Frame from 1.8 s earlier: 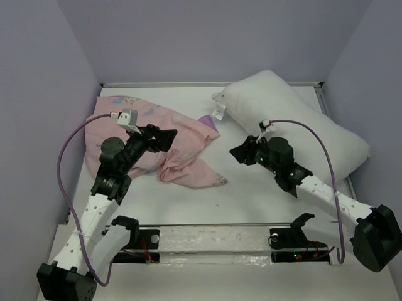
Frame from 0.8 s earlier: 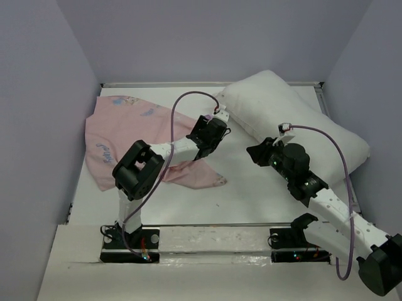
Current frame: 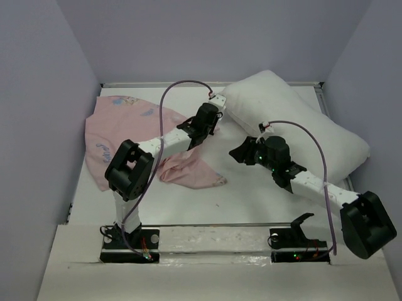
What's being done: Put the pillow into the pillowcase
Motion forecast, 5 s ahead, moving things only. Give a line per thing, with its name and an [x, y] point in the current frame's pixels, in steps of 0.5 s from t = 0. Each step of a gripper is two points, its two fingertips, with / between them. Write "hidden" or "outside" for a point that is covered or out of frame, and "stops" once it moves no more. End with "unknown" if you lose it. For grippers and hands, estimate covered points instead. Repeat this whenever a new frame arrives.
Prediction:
pink pillowcase: [148, 142] [148, 142] [148, 142] [148, 142] [148, 142] [148, 142] [156, 143] [159, 144] [159, 144] [161, 142] [166, 140]
robot's left gripper: [209, 123]/[209, 123] [219, 118]/[219, 118] [191, 128]/[197, 130] [183, 141]/[191, 143] [183, 142]/[191, 145] [182, 140]/[194, 144] [184, 138]/[200, 145] [189, 130]/[202, 136] [193, 133]/[205, 138] [194, 137]/[194, 137] [190, 120]/[190, 120]
robot's right gripper: [229, 152]/[235, 152] [210, 140]/[214, 141] [206, 137]/[209, 138] [203, 137]/[207, 139] [201, 136]/[208, 140] [204, 138]/[204, 138] [206, 117]/[206, 117] [206, 121]/[206, 121] [206, 114]/[206, 114] [207, 113]/[207, 113] [202, 95]/[202, 95]

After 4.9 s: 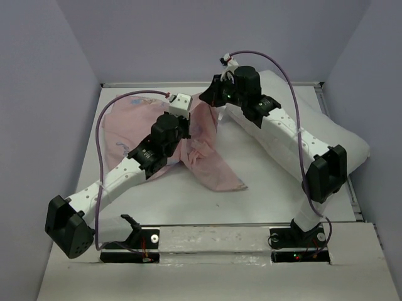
pink pillowcase: [165, 140] [168, 141] [170, 142] [171, 144] [171, 144] [170, 144] [169, 144] [168, 143] [167, 143] stops
white pillow: [293, 129] [293, 129] [293, 129] [294, 129] [291, 134] [275, 150] [270, 169] [271, 160] [263, 161] [258, 161] [254, 162]
robot's left gripper: [188, 118]/[188, 118] [193, 125]/[193, 125] [192, 122]/[192, 122] [198, 120]/[198, 120] [199, 120]/[199, 120] [189, 112]/[189, 112] [188, 112]/[188, 112] [192, 119]/[192, 119] [193, 122]/[193, 122] [203, 105]/[203, 105] [193, 112]/[193, 112]
robot's right gripper: [202, 95]/[202, 95] [210, 104]/[210, 104] [216, 104]/[229, 101] [245, 81]/[263, 77] [255, 89]/[255, 89] [249, 138]/[249, 138] [237, 156]/[237, 156] [232, 139]/[232, 139] [211, 146]/[211, 146] [207, 156]/[207, 156] [208, 155]/[208, 155]

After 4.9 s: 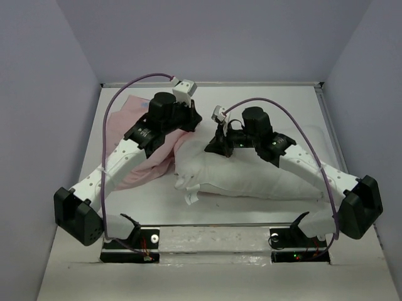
pink pillowcase: [165, 142] [165, 142] [171, 138] [176, 131] [181, 125] [182, 124] [181, 124] [180, 124] [178, 124] [179, 128] [180, 135]
white pillow: [254, 161] [254, 168] [256, 156] [266, 152] [273, 151] [274, 151] [275, 151] [276, 151] [276, 152] [272, 153] [270, 152]
robot's left gripper: [201, 117]/[201, 117] [196, 112]/[196, 112] [189, 124]/[189, 124] [199, 111]/[212, 115] [177, 144]/[185, 142] [193, 142]/[203, 141] [194, 134]/[202, 134] [192, 131]/[192, 131] [201, 131]/[201, 131] [215, 144]/[215, 144] [234, 155]/[237, 156]
robot's right gripper: [204, 150]/[204, 150] [210, 165]/[210, 165] [209, 125]/[209, 125] [217, 121]/[217, 121] [230, 113]/[230, 113] [228, 115]/[228, 115] [230, 113]/[230, 113] [233, 111]/[233, 111] [227, 115]/[227, 115] [227, 110]/[227, 110] [216, 119]/[216, 119]

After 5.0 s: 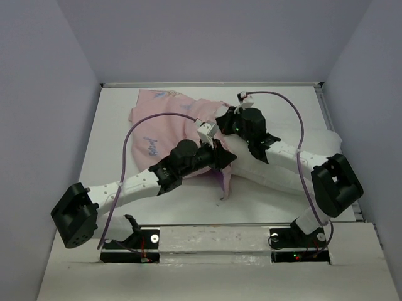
pink pillowcase: [180, 135] [185, 142] [185, 142] [184, 142] [192, 142] [202, 132] [202, 132] [203, 131] [205, 133] [206, 136] [207, 143]
white pillow: [270, 152] [278, 160] [278, 160] [277, 160] [275, 161] [278, 159] stops
robot's left gripper: [234, 155]/[237, 156] [213, 119]/[227, 124] [204, 128]/[218, 131] [222, 120]/[222, 120] [251, 125]/[251, 125] [246, 141]/[263, 151] [206, 161]/[219, 163] [222, 164]/[222, 164] [240, 173]/[240, 173] [236, 166]/[247, 172] [210, 114]/[228, 117]
robot's right gripper: [216, 119]/[216, 119] [222, 130]/[222, 130] [221, 132]/[221, 132] [216, 135]/[216, 135] [210, 140]/[210, 140] [223, 124]/[223, 124] [228, 120]/[228, 120] [228, 117]/[228, 117] [238, 96]/[238, 96] [224, 118]/[230, 119] [238, 121]/[252, 121]

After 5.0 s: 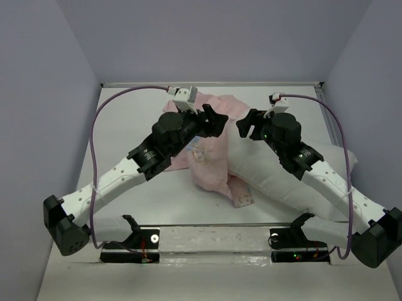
pink pillowcase: [207, 143] [207, 143] [207, 143] [205, 141] [205, 135] [214, 118] [210, 123] stops
white pillow: [279, 159] [279, 159] [279, 159] [276, 158] [269, 156] [257, 149] [265, 154] [265, 154] [264, 154] [264, 154] [261, 150]
robot's left gripper: [210, 114]/[228, 117] [224, 112]/[239, 120] [232, 111]/[232, 111] [244, 101]/[244, 101] [265, 105]/[265, 105] [273, 115]/[273, 115] [259, 114]/[259, 114] [237, 135]/[253, 142] [189, 172]/[204, 173] [202, 166]/[217, 166] [210, 159]/[210, 159]
robot's right gripper: [238, 121]/[252, 121] [256, 127]/[269, 128] [252, 128]/[271, 127] [243, 127]/[243, 127] [241, 126]/[241, 126] [242, 118]/[242, 118] [249, 123]/[249, 123] [250, 105]/[258, 111] [223, 126]/[238, 121] [222, 152]/[240, 142] [224, 145]/[224, 145]

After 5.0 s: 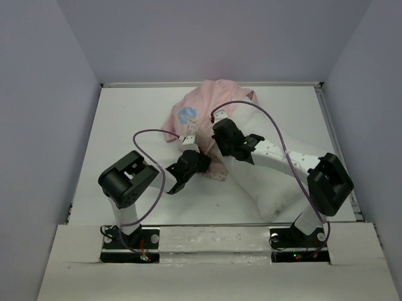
pink pillowcase: [209, 122] [193, 122] [178, 133] [177, 129] [177, 127] [176, 126] [173, 121] [196, 111] [213, 114] [200, 116] [171, 142]
white pillow: [261, 150] [253, 138] [237, 130] [241, 140] [242, 144] [240, 145] [230, 151] [198, 173] [196, 176] [221, 173] [225, 186]
robot's left gripper: [210, 159]/[210, 159] [223, 148]/[223, 148] [224, 154]/[233, 157] [211, 133]/[224, 141] [200, 105]/[220, 111] [192, 101]/[204, 107] [207, 103]/[207, 103] [217, 98]/[217, 98] [224, 113]/[224, 113] [219, 131]/[219, 131] [219, 138]/[219, 138]
robot's right gripper: [224, 145]/[224, 145] [224, 114]/[224, 114] [211, 115]/[211, 115] [209, 125]/[223, 126] [244, 121]/[259, 122] [249, 130]/[266, 131] [240, 139]/[240, 139] [218, 148]/[232, 143] [224, 153]/[237, 153] [227, 132]/[227, 132] [214, 144]/[214, 144]

